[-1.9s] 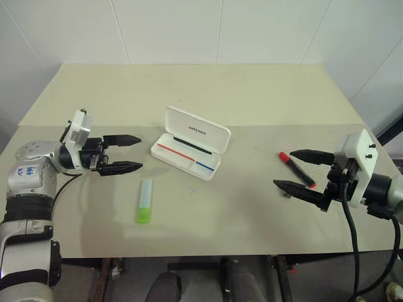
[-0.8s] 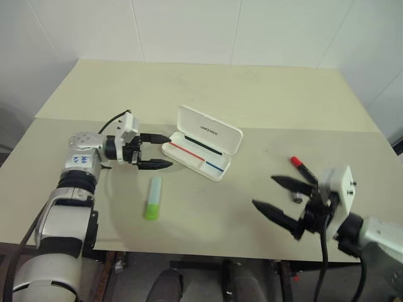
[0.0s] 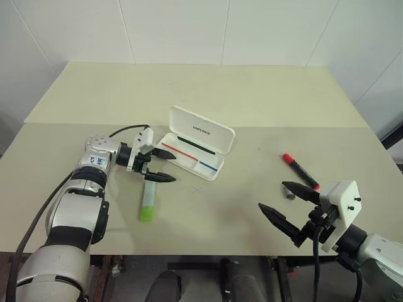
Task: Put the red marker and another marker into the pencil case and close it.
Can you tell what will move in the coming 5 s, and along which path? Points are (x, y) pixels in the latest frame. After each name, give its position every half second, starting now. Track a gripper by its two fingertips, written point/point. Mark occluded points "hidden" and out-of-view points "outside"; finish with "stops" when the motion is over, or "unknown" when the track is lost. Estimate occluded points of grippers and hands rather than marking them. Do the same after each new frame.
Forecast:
white pencil case: (195, 143) (193, 146) (190, 148) (189, 148) (187, 143) (184, 140) (188, 139) (202, 129) (215, 148) (213, 159) (211, 170)
left gripper: (176, 158)/(176, 180) (177, 159)/(177, 181) (178, 160)/(178, 182) (179, 161)/(180, 180) (180, 162)/(180, 172) (180, 163)/(181, 166) (184, 162)/(185, 165) (196, 155)/(198, 159) (210, 172)/(212, 176) (209, 184)/(210, 188) (208, 196)/(209, 200)
right gripper: (281, 182)/(258, 204) (283, 179)/(259, 200) (284, 176)/(260, 197) (285, 174)/(260, 195) (286, 172)/(261, 192) (287, 171)/(261, 191) (287, 171)/(261, 191) (286, 170)/(261, 190) (307, 185)/(282, 206) (309, 188)/(285, 209) (311, 190)/(288, 212)

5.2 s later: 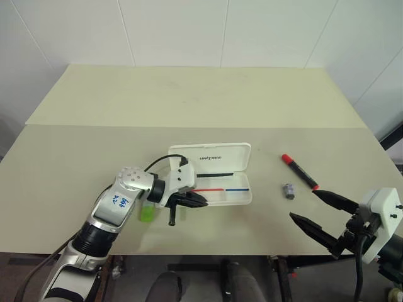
left gripper: (207, 201)/(208, 204) (207, 198)/(208, 209) (208, 195)/(210, 216) (210, 192)/(212, 222) (216, 191)/(218, 223) (232, 177)/(233, 214) (249, 154)/(253, 191) (266, 151)/(277, 185) (261, 151)/(274, 183) (257, 150)/(271, 182) (253, 147)/(267, 180)
right gripper: (312, 191)/(290, 213) (310, 192)/(288, 214) (309, 193)/(288, 215) (309, 194)/(287, 215) (310, 193)/(288, 214) (311, 189)/(288, 210) (316, 177)/(291, 196) (326, 155)/(297, 171) (318, 158)/(292, 171) (310, 161)/(286, 171) (303, 163)/(289, 169)

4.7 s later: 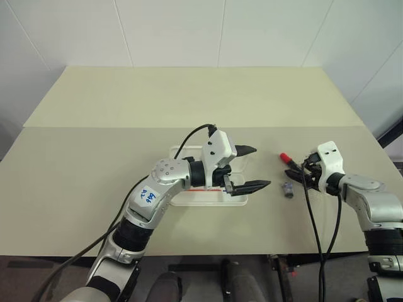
black marker with red cap: (298, 171) (302, 171) (297, 152) (276, 136) (249, 160) (228, 180) (215, 179) (205, 179) (201, 180) stops
green highlighter: hidden (151, 201) (149, 201) (148, 203) (148, 203) (146, 204) stops
left gripper: (257, 150)/(271, 182) (250, 146)/(264, 178) (228, 140)/(238, 173) (200, 140)/(204, 173) (180, 150)/(183, 182) (160, 157)/(163, 188) (150, 158)/(154, 188) (152, 156)/(156, 186) (153, 153)/(158, 184) (157, 152)/(162, 183) (163, 150)/(168, 180)
right gripper: (304, 163)/(285, 171) (303, 164)/(291, 169) (297, 145)/(287, 150) (274, 128)/(265, 137) (245, 153)/(239, 162) (223, 174)/(221, 183) (210, 173)/(208, 182) (201, 173)/(199, 182) (195, 171)/(196, 188) (196, 168)/(196, 196) (210, 165)/(207, 198)

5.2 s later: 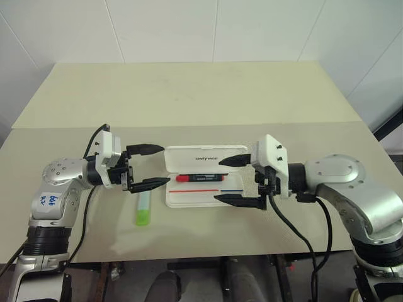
green highlighter: (144, 203) (144, 203) (144, 203) (144, 203) (145, 202) (145, 203) (143, 204) (141, 204) (135, 196) (127, 166) (116, 135)
left gripper: (165, 148)/(171, 179) (154, 150)/(168, 177) (137, 164)/(158, 184) (120, 179)/(148, 191) (123, 187)/(151, 195) (131, 192)/(157, 198) (134, 196)/(160, 202) (133, 197)/(153, 201) (133, 191)/(143, 192) (125, 160)/(137, 162) (115, 126)/(128, 130)
right gripper: (219, 163)/(213, 196) (237, 165)/(231, 197) (237, 164)/(231, 195) (235, 166)/(230, 196) (244, 179)/(242, 210) (264, 205)/(264, 238) (272, 206)/(271, 240) (273, 199)/(270, 231) (270, 186)/(264, 216) (267, 180)/(261, 211) (266, 170)/(256, 198)

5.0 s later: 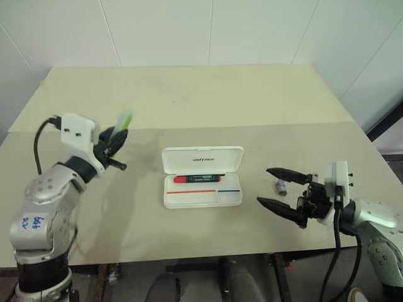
green highlighter: (116, 135) (147, 113) (181, 156) (184, 171) (187, 186) (193, 188) (195, 189) (192, 197) stops
left gripper: (115, 126)/(128, 130) (146, 105)/(159, 112) (188, 147)/(195, 158) (190, 164)/(195, 175) (192, 180)/(195, 191) (195, 183)/(198, 193) (196, 185)/(199, 195) (198, 178)/(199, 205) (209, 174)/(211, 206) (230, 172)/(233, 210) (213, 169)/(220, 205)
right gripper: (266, 170)/(256, 198) (271, 172)/(259, 199) (286, 186)/(275, 215) (290, 192)/(276, 220) (293, 198)/(278, 225) (291, 197)/(276, 223) (290, 196)/(274, 223) (290, 195)/(273, 221) (290, 194)/(274, 220) (296, 182)/(274, 198) (294, 176)/(269, 184)

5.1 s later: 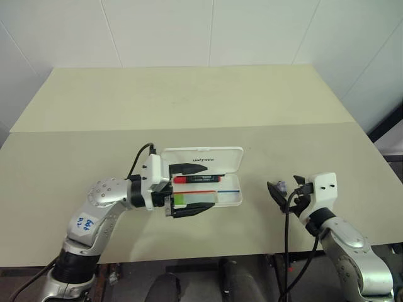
small purple eraser: (281, 189) (280, 188) (279, 187) (277, 186) (271, 184) (242, 179) (232, 193) (225, 192) stops
left gripper: (208, 168)/(215, 203) (190, 169)/(195, 206) (184, 169)/(190, 205) (181, 167)/(187, 204) (183, 164)/(188, 201) (186, 163)/(191, 198) (186, 162)/(191, 198) (185, 166)/(191, 202) (157, 174)/(163, 209) (144, 180)/(147, 217) (137, 181)/(139, 218)
right gripper: (293, 176)/(267, 182) (294, 182)/(268, 187) (289, 184)/(270, 187) (283, 184)/(272, 185) (276, 181)/(266, 183) (244, 175)/(237, 182) (230, 188)/(228, 198) (224, 187)/(222, 197) stops

